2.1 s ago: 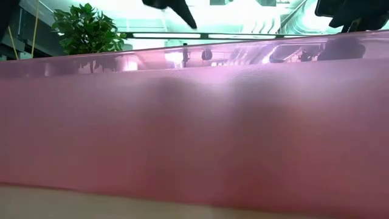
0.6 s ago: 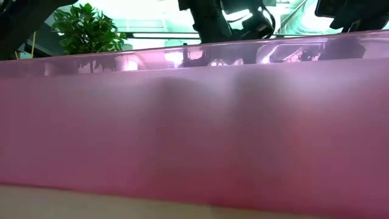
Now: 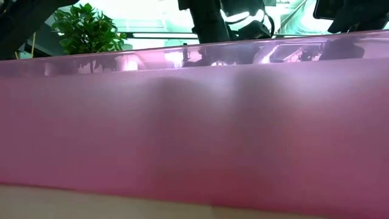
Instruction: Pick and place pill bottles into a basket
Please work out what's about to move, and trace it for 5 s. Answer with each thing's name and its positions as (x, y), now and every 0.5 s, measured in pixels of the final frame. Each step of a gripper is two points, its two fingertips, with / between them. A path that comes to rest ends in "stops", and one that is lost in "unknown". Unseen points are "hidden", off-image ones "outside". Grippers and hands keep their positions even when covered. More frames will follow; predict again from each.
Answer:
white pill bottle: hidden hidden hidden hidden hidden hidden hidden hidden hidden (219, 43) (189, 14)
robot's left gripper: (216, 95)/(249, 81) (223, 93)/(254, 79) (224, 93)/(252, 78) (220, 113)/(246, 103) (225, 111)/(252, 102) (223, 120)/(249, 113) (227, 119)/(250, 113) (230, 118)/(244, 114) (228, 93)/(241, 87) (217, 37)/(228, 21) (180, 5)/outside

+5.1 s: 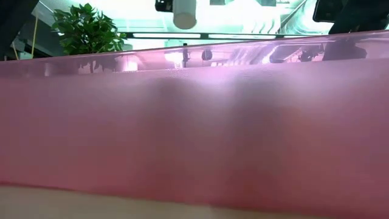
white pill bottle: (184, 10) hidden (190, 0) (231, 0) (293, 0) (312, 29) (311, 47) (310, 66) (326, 82) (346, 97) (323, 115)
robot's left gripper: (181, 2)/outside outside outside outside outside (289, 15)/outside (292, 25)/outside (291, 57)/outside (289, 70)/(324, 16) (316, 57)/outside (315, 58)/outside

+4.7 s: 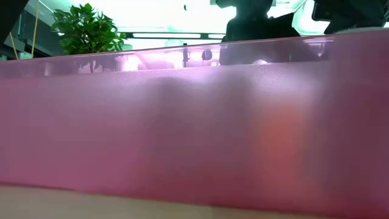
white pill bottle: (354, 103) (313, 119) stops
robot's left gripper: (316, 57)/outside (324, 37)/outside outside outside outside outside outside outside outside outside outside
robot's right gripper: (325, 35)/(316, 64) (325, 35)/(316, 64) (328, 34)/(317, 64) (337, 29)/(323, 61) (347, 19)/(327, 54) (340, 17)/(322, 52) (329, 18)/(317, 52) (316, 15)/(308, 48) (313, 17)/(306, 49) (304, 19)/(301, 48) outside/(297, 10)

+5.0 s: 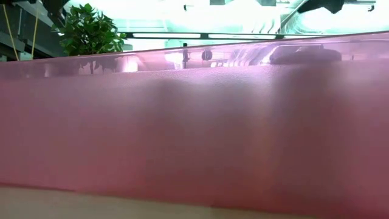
robot's left gripper: outside outside (97, 34)/(83, 11) (101, 58)/(94, 49) (98, 54)/(97, 53) (98, 54)/(96, 53) (98, 54)/(97, 53) (98, 54)/(97, 53) (98, 54)/(97, 53) (99, 62)/(97, 61) (99, 67)/(97, 65)
robot's right gripper: outside/(297, 10) outside (259, 7)/(260, 23) (246, 32)/(249, 45) (246, 40)/(250, 51) (245, 78)/(251, 84) (244, 93)/(254, 98) (242, 93)/(254, 98) (241, 108)/(254, 112) (242, 114)/(255, 117) (243, 121)/(256, 124)

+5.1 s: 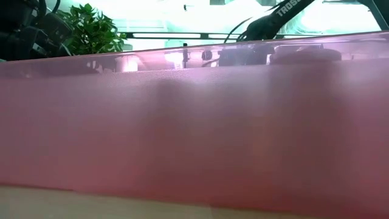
white pill bottle: hidden hidden hidden hidden hidden hidden hidden (165, 16) (157, 42) (144, 64) (131, 76)
robot's right gripper: (242, 121)/(255, 123) (242, 121)/(256, 124) (243, 121)/(254, 123) (245, 121)/(251, 123) (242, 110)/(247, 112) (204, 38)/(209, 45) outside outside/(178, 16) outside/(147, 13) (170, 64)/(175, 77) (133, 49)/(143, 66)

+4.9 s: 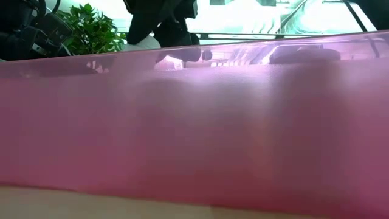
robot's right gripper: (134, 45)/(144, 62) (128, 79)/(140, 93) (140, 99)/(151, 109) (151, 104)/(162, 113) (145, 104)/(162, 115) (135, 64)/(154, 81) outside/(166, 3) outside outside outside outside/(286, 0)

